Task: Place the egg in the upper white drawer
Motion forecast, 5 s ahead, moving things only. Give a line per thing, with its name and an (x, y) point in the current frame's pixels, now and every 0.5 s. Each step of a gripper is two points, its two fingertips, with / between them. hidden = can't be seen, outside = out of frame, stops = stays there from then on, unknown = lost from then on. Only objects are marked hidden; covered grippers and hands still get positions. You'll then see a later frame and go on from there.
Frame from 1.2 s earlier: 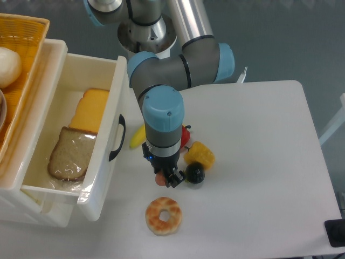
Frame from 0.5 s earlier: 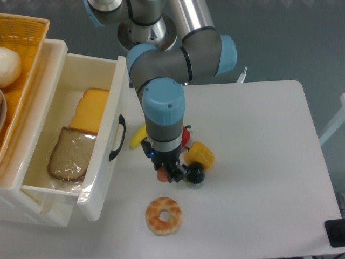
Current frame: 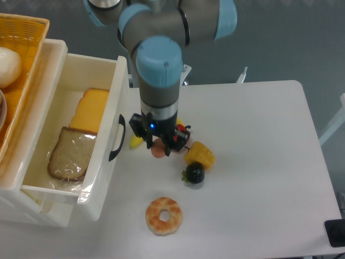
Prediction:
brown egg: (158, 149) (143, 131) (121, 124) (94, 122) (78, 121) (76, 121) (76, 122) (75, 124) stops
gripper: (166, 151)/(156, 147) (149, 134)/(138, 131) (128, 127)/(118, 122) (96, 128)/(89, 119) (81, 127)/(75, 118) (82, 126)/(78, 118) (82, 128)/(78, 119) (80, 129)/(76, 120) stops

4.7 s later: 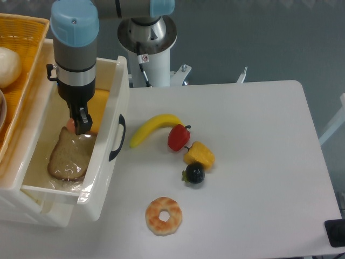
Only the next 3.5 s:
brown egg: (74, 125) (73, 125) (73, 125) (78, 129) (82, 131) (86, 139) (88, 145) (85, 143)
gripper: (80, 132)/(76, 121) (78, 131)/(75, 120) (79, 132)/(75, 119) (78, 132)/(73, 118) (78, 133)/(73, 116) (77, 132)/(71, 114) (76, 127)/(69, 108) (85, 120)/(76, 101)

